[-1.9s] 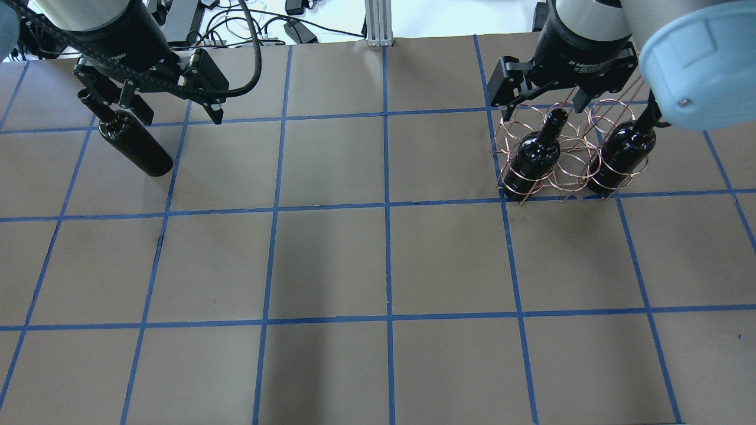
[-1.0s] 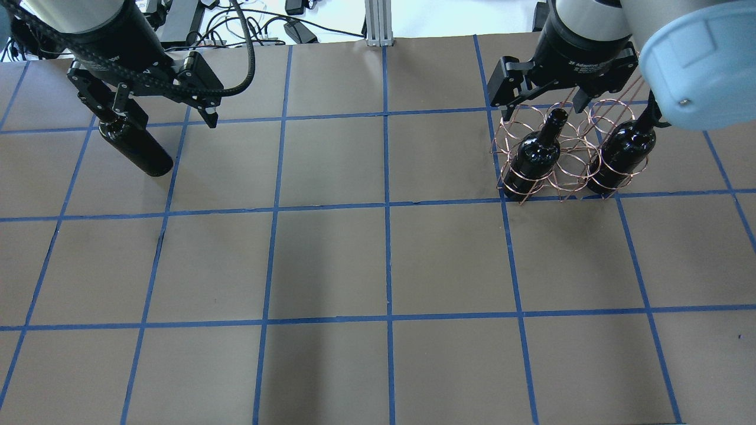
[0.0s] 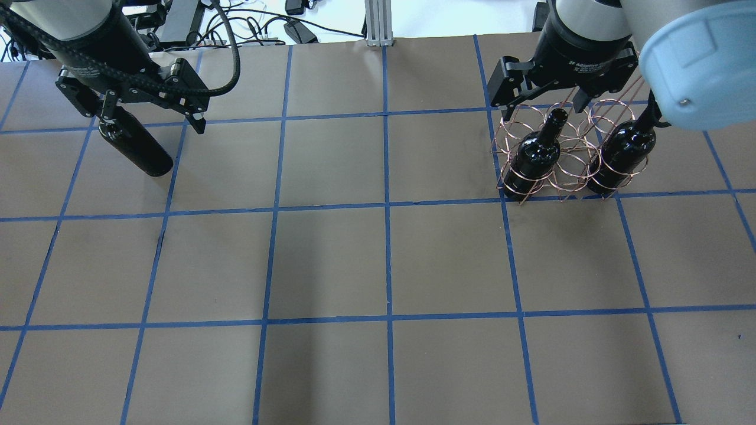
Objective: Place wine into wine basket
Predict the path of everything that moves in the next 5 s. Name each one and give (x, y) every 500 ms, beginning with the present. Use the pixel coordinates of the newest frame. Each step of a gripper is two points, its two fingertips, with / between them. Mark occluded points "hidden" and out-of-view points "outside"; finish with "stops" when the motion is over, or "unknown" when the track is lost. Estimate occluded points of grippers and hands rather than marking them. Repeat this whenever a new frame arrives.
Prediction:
robot's left gripper: (137, 131)/(201, 129) (121, 125)/(182, 123) (63, 99)/(120, 100) (36, 78)/(89, 83) (50, 81)/(97, 87) (68, 95)/(110, 99) (81, 103)/(111, 106) (88, 108)/(113, 110) (90, 106)/(115, 109) (96, 109)/(111, 110) (94, 108)/(109, 110)

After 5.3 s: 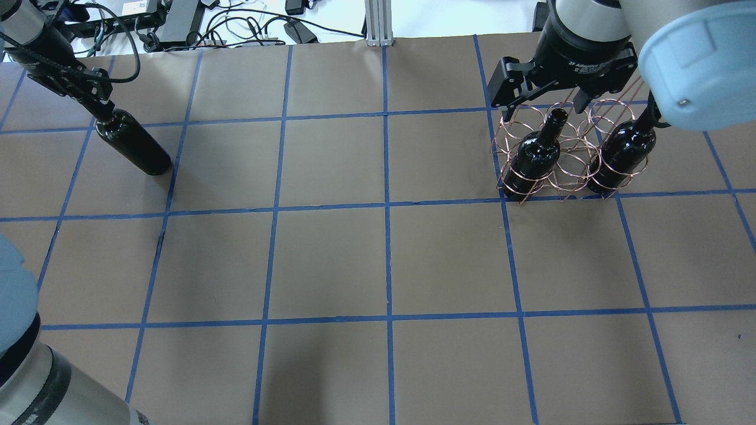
dark wine bottle: (129, 138) (170, 131) (215, 131) (276, 164) (332, 206) (352, 227) (358, 235) stops
robot's left gripper: (93, 104)/(108, 106) (131, 89)/(147, 90) (187, 98)/(204, 99) (260, 130)/(278, 132) (314, 175)/(332, 178) (341, 201)/(359, 205) (344, 205)/(362, 209) (345, 207)/(362, 212) (346, 204)/(365, 209) (329, 178)/(377, 189) (276, 111)/(334, 114)

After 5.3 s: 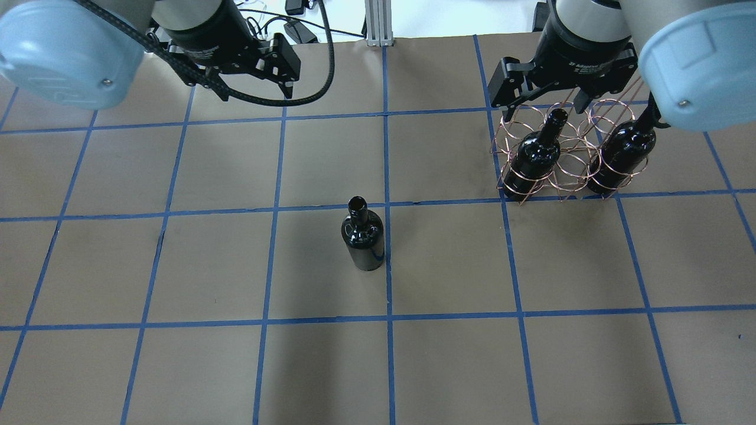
dark wine bottle: (363, 236) (363, 236) (363, 236) (363, 236) (363, 236) (363, 236) (365, 229) (416, 204) (537, 200) (594, 163) (602, 117)
robot's left gripper: (235, 97)/(293, 95) (157, 101)/(216, 93) (134, 112)/(195, 103) (136, 127)/(197, 117) (138, 133)/(199, 123) (136, 135)/(198, 125) stops
robot's right gripper: (509, 115)/(575, 108) (482, 108)/(550, 107) (368, 138)/(430, 144) (343, 191)/(398, 197) (347, 206)/(398, 212) (346, 213)/(371, 218) (354, 207)/(372, 210) (410, 177)/(430, 180) (539, 173)/(560, 172) (618, 137)/(640, 134) (623, 78)/(646, 75)

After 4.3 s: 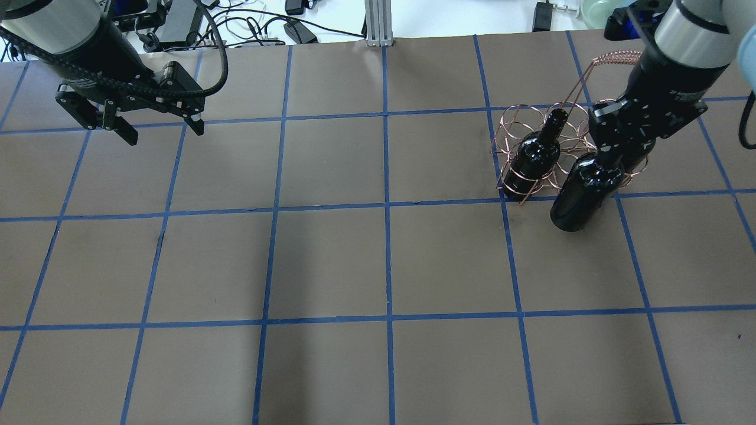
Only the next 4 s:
dark wine bottle: (588, 187) (602, 126) (597, 113) (596, 116) (591, 131) (586, 140) (582, 147) stops
robot's left gripper: (139, 140)/(200, 130) (139, 140)/(200, 130) (140, 139)/(201, 130) (140, 140)/(201, 130) (140, 141)/(201, 131) (141, 141)/(202, 132) (140, 142)/(201, 132) (139, 141)/(200, 131) (159, 141)/(221, 134)
robot's right gripper: (597, 161)/(619, 159) (627, 93)/(650, 90) (618, 71)/(640, 68) (618, 79)/(639, 76) (614, 91)/(634, 88) (605, 105)/(625, 102) (606, 106)/(627, 102) (600, 94)/(657, 82) (582, 85)/(650, 76)

